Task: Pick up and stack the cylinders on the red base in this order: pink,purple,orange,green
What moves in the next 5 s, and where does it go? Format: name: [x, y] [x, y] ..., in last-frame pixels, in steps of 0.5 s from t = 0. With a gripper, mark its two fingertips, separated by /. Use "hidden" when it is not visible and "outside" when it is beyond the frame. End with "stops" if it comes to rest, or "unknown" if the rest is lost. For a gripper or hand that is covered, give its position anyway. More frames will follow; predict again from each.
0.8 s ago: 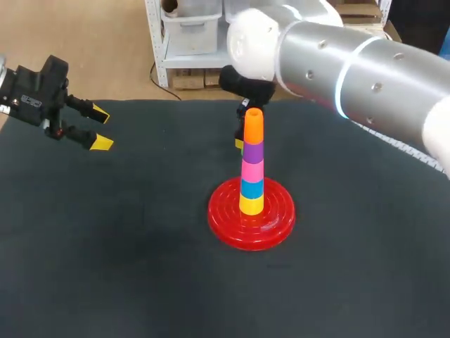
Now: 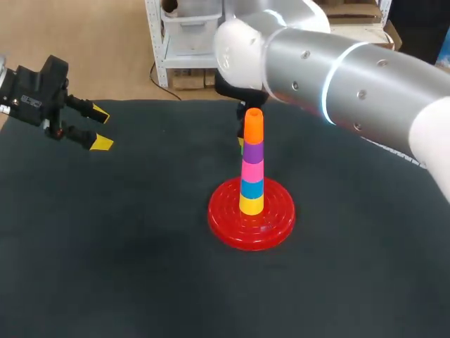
green cylinder: [248, 147] [247, 118] [246, 88] [256, 93] [265, 98] [270, 105] [257, 94] [255, 90] [257, 89] [251, 96] [253, 98]
robot's right gripper: [245, 144]/[253, 130] [245, 138]/[249, 131] [245, 80]/[248, 73] [257, 44]/[255, 38] [265, 87]/[258, 81] [272, 99]/[265, 92] [257, 87]/[251, 78] [258, 81]/[252, 71] [257, 84]/[251, 75] [251, 89]/[245, 80] [255, 93]/[249, 84]

